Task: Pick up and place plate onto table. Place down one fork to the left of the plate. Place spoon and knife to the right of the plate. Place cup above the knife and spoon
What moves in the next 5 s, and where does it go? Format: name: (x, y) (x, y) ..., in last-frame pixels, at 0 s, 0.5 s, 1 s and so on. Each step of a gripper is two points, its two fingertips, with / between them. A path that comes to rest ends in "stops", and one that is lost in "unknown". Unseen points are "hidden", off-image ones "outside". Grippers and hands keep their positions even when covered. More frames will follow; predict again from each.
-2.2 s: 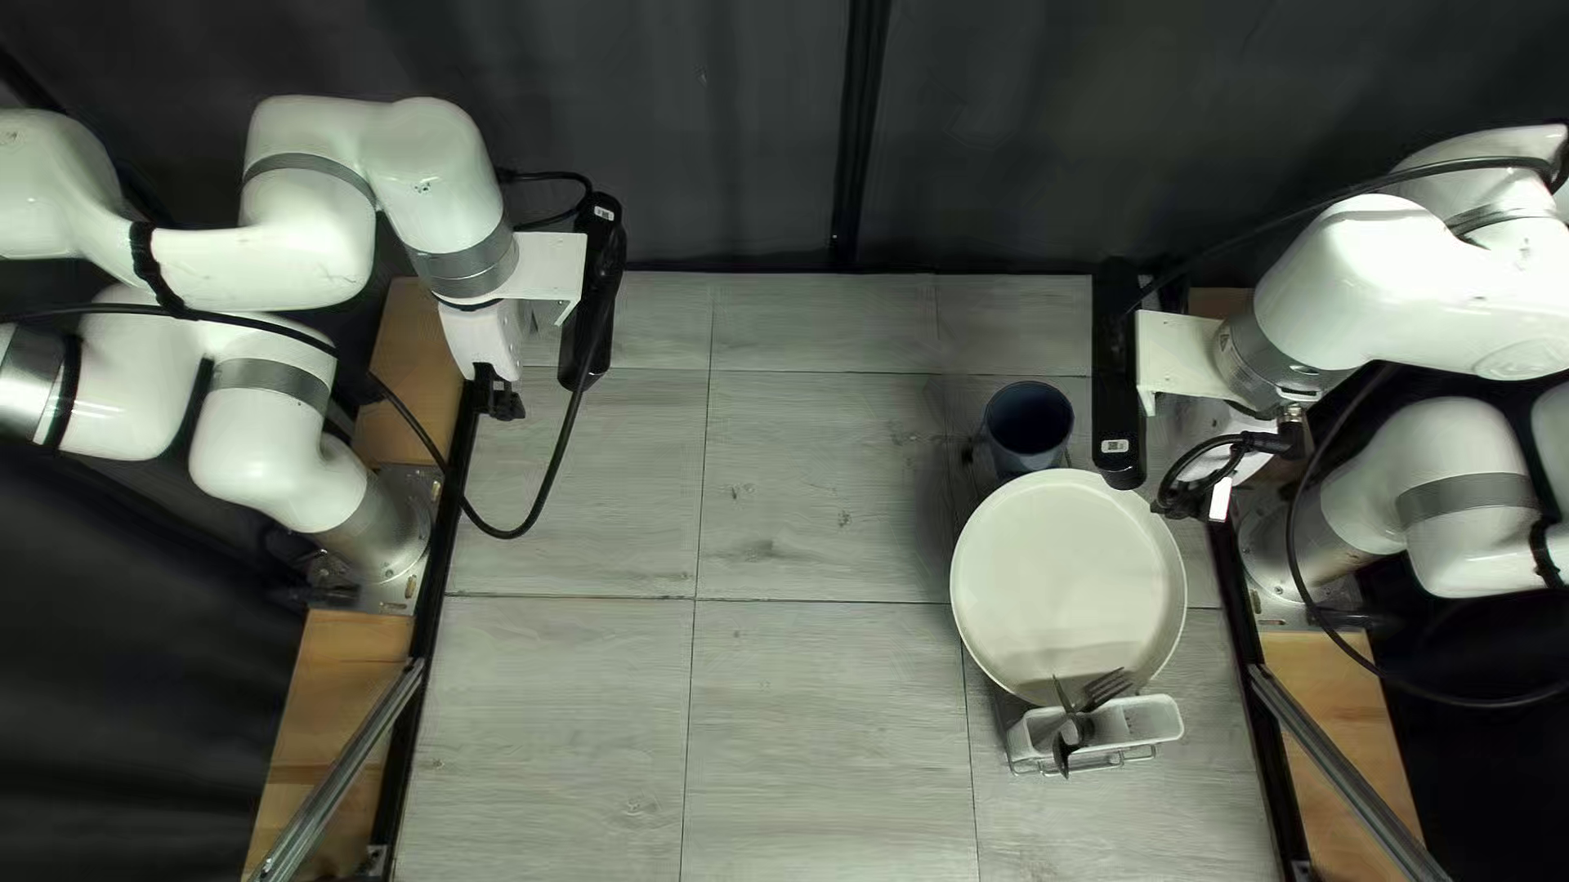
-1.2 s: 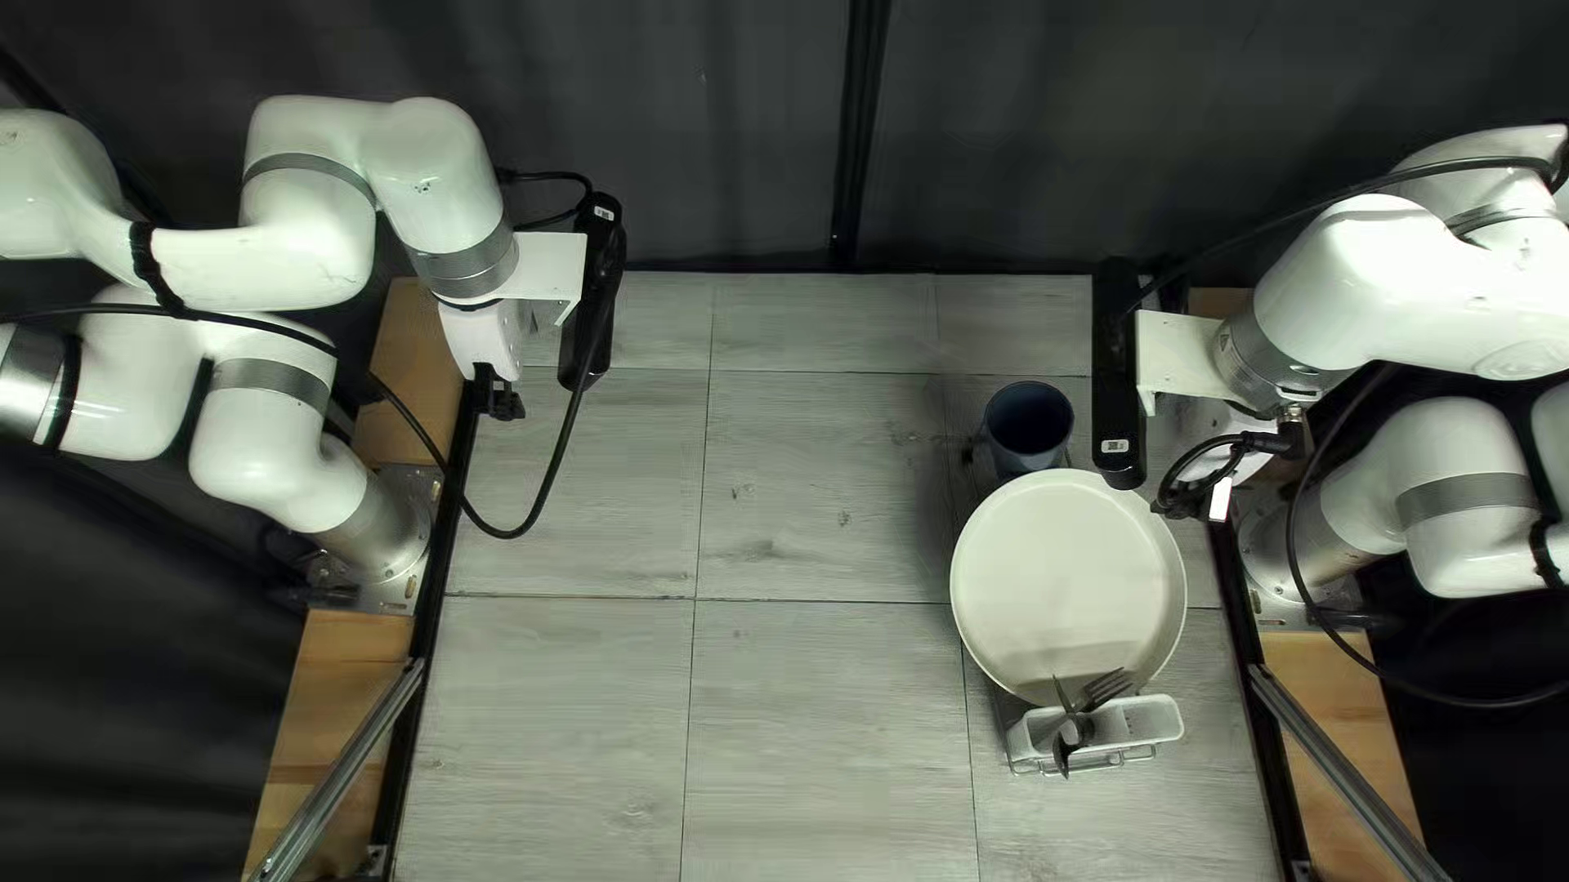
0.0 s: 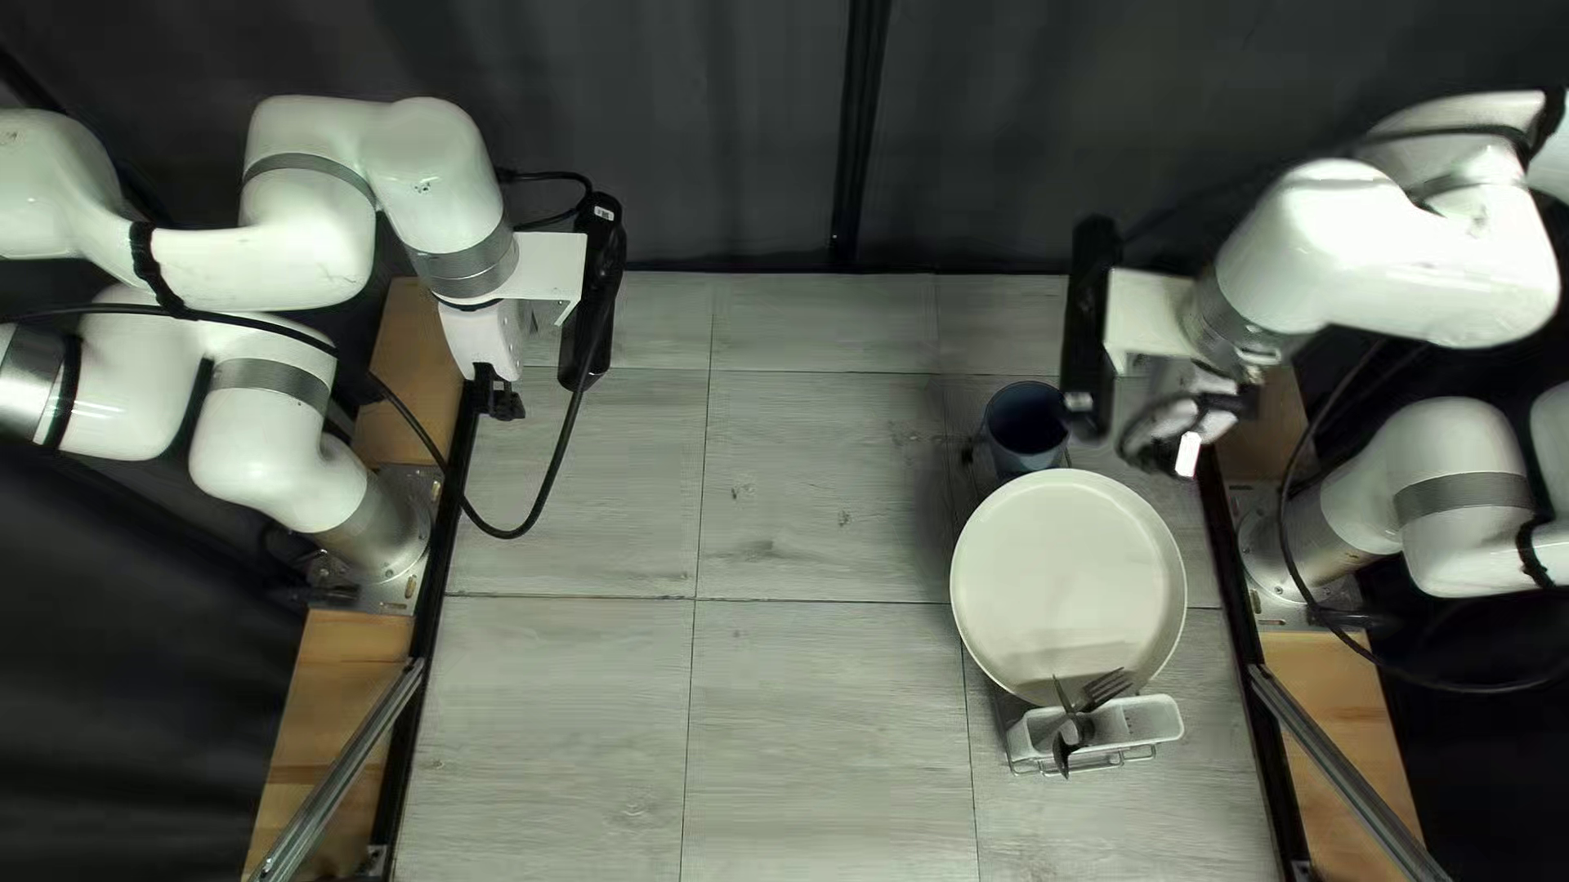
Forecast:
blue cup: (1027, 434) (1027, 434) (1027, 434) (1034, 431) (1043, 426) (1059, 397) (1051, 409) (993, 503) (885, 525) (796, 528) (812, 467)
robot's left gripper: (518, 331)/(506, 411) (518, 331)/(506, 411) (518, 331)/(506, 411) (518, 331)/(506, 411) (518, 331)/(506, 411) (518, 331)/(506, 411) (518, 331)/(506, 411) (468, 275)/(464, 365) (410, 221)/(411, 313) stops
robot's right gripper: (1146, 455)/(1151, 364) (1060, 399)/(1125, 341) (1031, 407)/(1112, 370) (1074, 400)/(1074, 400) (1086, 392)/(1086, 392) (1120, 329)/(1120, 329) (1106, 367)/(1106, 367) (1016, 443)/(1016, 443) (901, 477)/(901, 477) (794, 475)/(794, 475) (820, 404)/(820, 404)

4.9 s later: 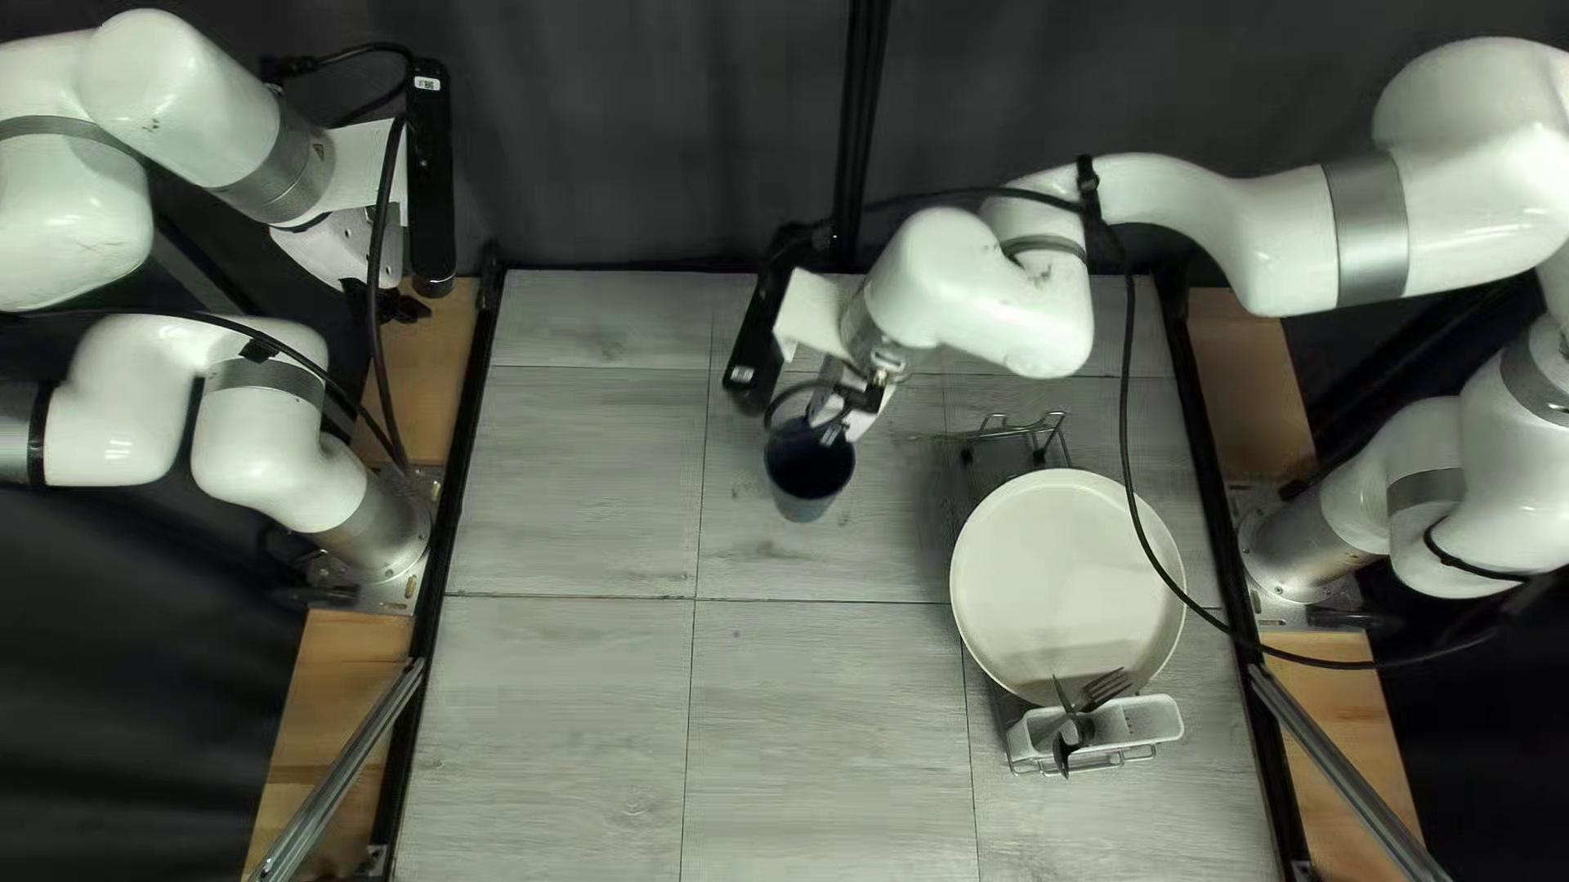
robot's right gripper: (818, 417)/(818, 417) (833, 402)/(833, 402) (832, 406)/(832, 406) (822, 427)/(849, 362) (956, 399)/(977, 318) (1073, 468)/(1074, 383) (1076, 510)/(1073, 426) (1069, 510)/(1065, 443) (1059, 482)/(1057, 454) (1059, 469)/(1059, 469) (1065, 469)/(1065, 469)

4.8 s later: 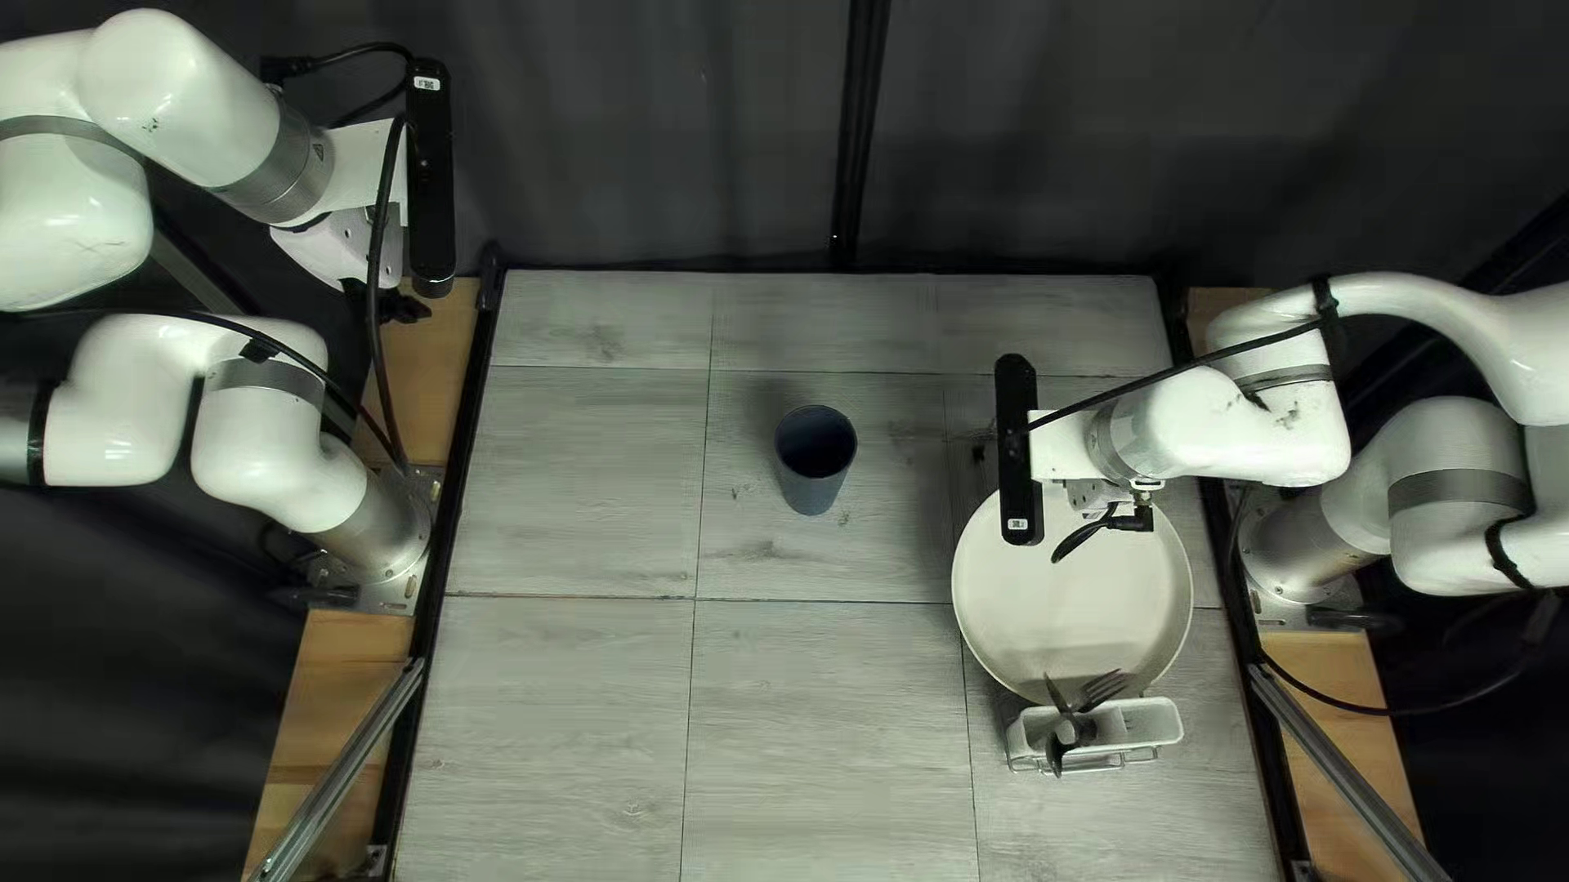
robot's right gripper: (1064, 469)/(1064, 469) (1062, 468)/(1062, 468) (1061, 471)/(1061, 471) (1064, 508)/(1061, 429) (1103, 461)/(1102, 373) (1106, 464)/(1107, 375) (1094, 472)/(1096, 383) (1102, 364)/(1103, 284) (1117, 360)/(1123, 281) (1118, 360)/(1124, 281) (1168, 425)/(1176, 342)

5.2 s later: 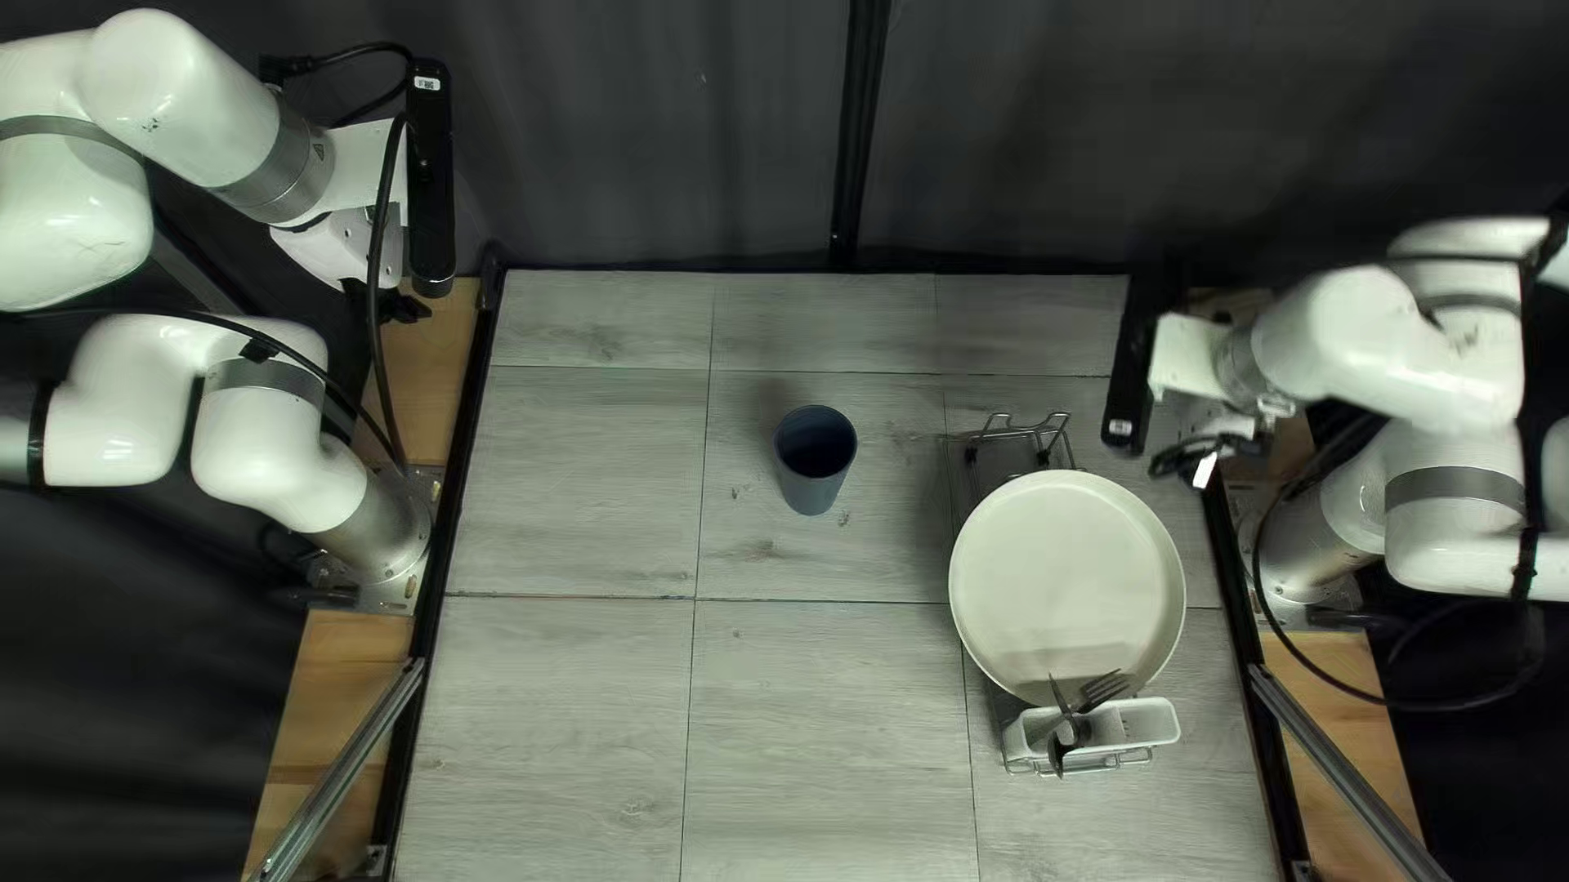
white plate: (1066, 590) (1066, 590) (1066, 590) (1086, 590) (1090, 565) (1085, 505) (1028, 480) (969, 527) (935, 573) (835, 623) (748, 686)
robot's right gripper: (1167, 455)/(1181, 372) (1135, 495)/(1157, 416) (1120, 514)/(1148, 446) (1130, 483)/(1130, 483) (1139, 461)/(1139, 461) (1139, 391)/(1139, 391) (1086, 353)/(1086, 353) (992, 426)/(992, 426) (990, 443)/(990, 443) (870, 491)/(870, 491) (779, 562)/(779, 562)

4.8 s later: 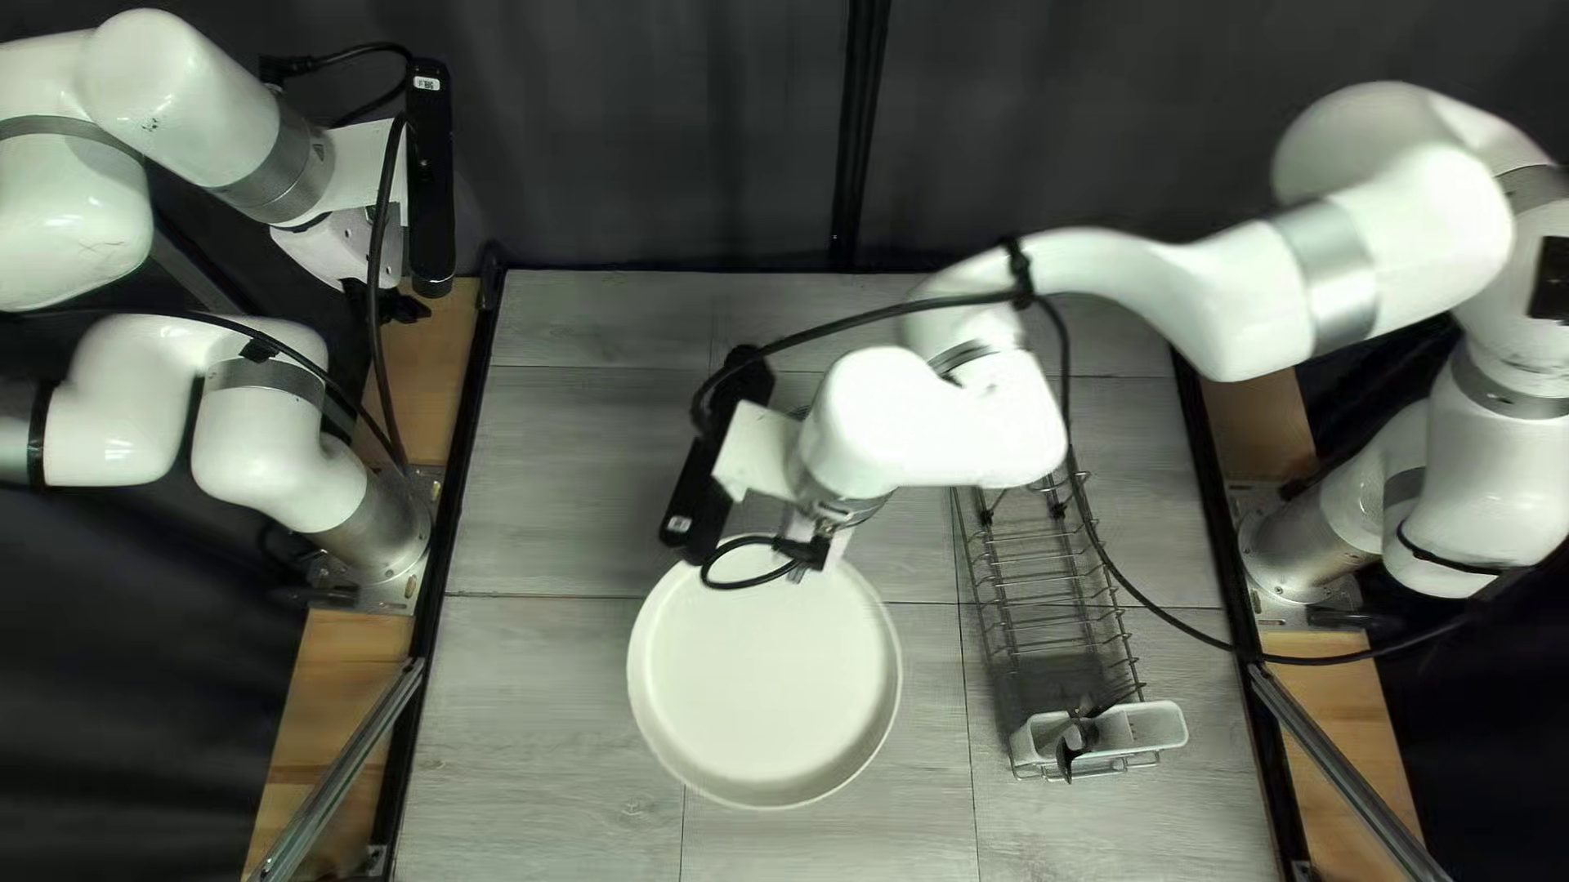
white plate: (762, 674) (718, 711) (704, 701) stops
robot's right gripper: (799, 541)/(799, 541) (746, 586)/(746, 586) (728, 585)/(728, 585) (720, 610)/(740, 535) (728, 588)/(745, 513) (775, 560)/(789, 471) (889, 553)/(901, 451) (1035, 671)/(1043, 562) (1075, 717)/(1066, 608) (1076, 735)/(1069, 631) (1071, 721)/(1066, 678)

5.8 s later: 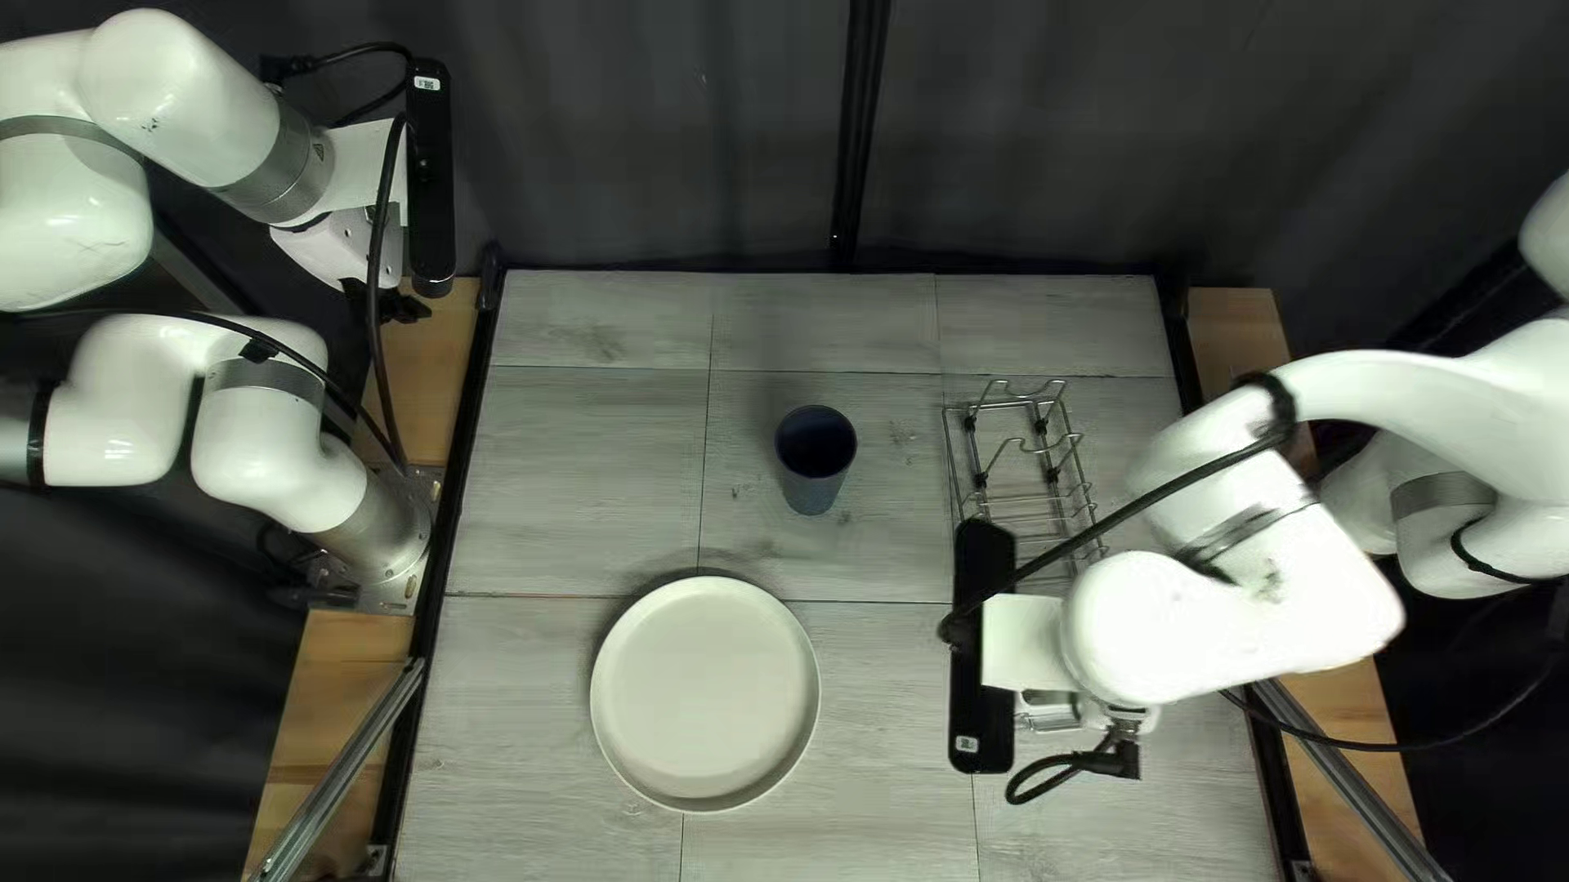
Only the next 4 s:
metal knife: hidden hidden hidden hidden (1015, 637) (976, 654) (951, 668) (921, 681) (890, 693)
robot's right gripper: (1104, 671)/(1104, 671) (1153, 626)/(1153, 626) (1159, 568)/(1159, 568) (1141, 567)/(1141, 567) (1033, 609)/(1033, 609) (992, 626)/(992, 626) (958, 638)/(958, 638) (927, 631)/(927, 631) (894, 641)/(894, 641)

